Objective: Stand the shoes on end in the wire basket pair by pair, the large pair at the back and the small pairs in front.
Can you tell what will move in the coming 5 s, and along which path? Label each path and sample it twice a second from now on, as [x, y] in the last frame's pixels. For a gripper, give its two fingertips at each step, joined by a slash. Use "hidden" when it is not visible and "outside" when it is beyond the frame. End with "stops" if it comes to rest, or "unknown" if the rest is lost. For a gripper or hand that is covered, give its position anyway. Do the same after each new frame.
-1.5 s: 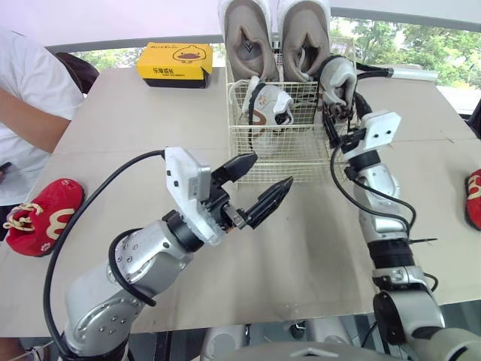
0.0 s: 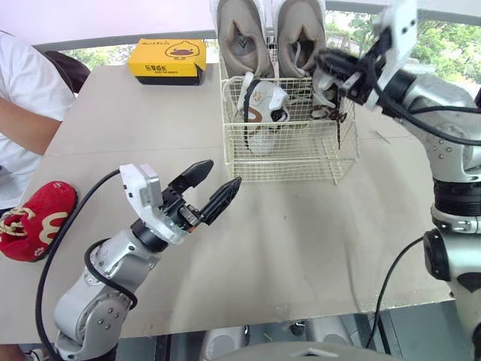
small white sneaker with dark laces: [325, 106] [318, 106] [318, 106] [320, 107] [320, 108] [315, 107] [315, 107] [318, 107] [323, 107] stops
small red shoe: [34, 222] [30, 226] [32, 222] [37, 214] [79, 192] [243, 139] [278, 161] [271, 146] [253, 115] [246, 86] [261, 129]
small red shoe: hidden [479, 202] [473, 194] [474, 196] [475, 196] [473, 193] [473, 193] [475, 194] [477, 197] hidden hidden
left gripper: [213, 162]/[241, 178] [177, 158]/[209, 166] [9, 238]/[6, 245] [27, 228]/[24, 234] [69, 204]/[69, 212] [197, 143]/[207, 161] [235, 140]/[240, 162] [234, 133]/[241, 152] [236, 131]/[242, 134] [232, 86]/[238, 91] [248, 121]/[253, 138]
right gripper: [316, 59]/[319, 52] [280, 89]/[286, 82] [244, 184]/[250, 138] [250, 183]/[258, 137] [262, 159]/[273, 112] [290, 93]/[298, 43] [278, 154]/[277, 129] [276, 144]/[279, 136] [275, 140]/[284, 125] [308, 170]/[328, 138] [340, 193]/[363, 156]

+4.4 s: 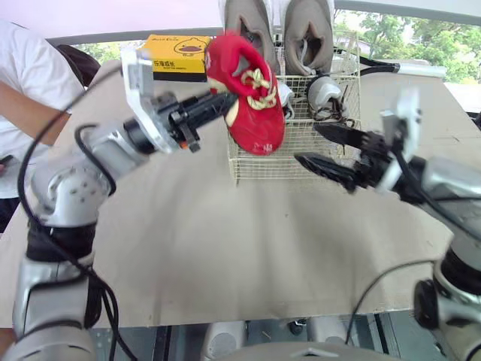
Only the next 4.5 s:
small white sneaker with dark laces: [323, 107] [323, 107] [323, 107] [318, 107] [310, 108] [314, 108] [311, 108] [305, 108] stops
small red shoe: [247, 93] [257, 117] [257, 140] [246, 140] [234, 142] [239, 141] [237, 141] [233, 141] stops
small red shoe: hidden hidden hidden hidden [471, 188] [473, 190] [426, 143] [345, 85] [322, 115] [310, 134]
left gripper: [232, 92]/[238, 97] [244, 111]/[249, 124] [226, 94]/[233, 105] [249, 107]/[260, 125] [317, 171]/[329, 211] [315, 171]/[328, 211] [295, 172]/[310, 210] [253, 169]/[269, 200] [231, 163]/[249, 190] [234, 163]/[253, 190]
right gripper: [294, 156]/[313, 126] [336, 191]/[358, 154] [379, 185]/[410, 157] outside outside [473, 185]/[479, 174] [427, 142]/[436, 133] [343, 95]/[359, 92] [319, 134]/[337, 128] [304, 162]/[329, 153]

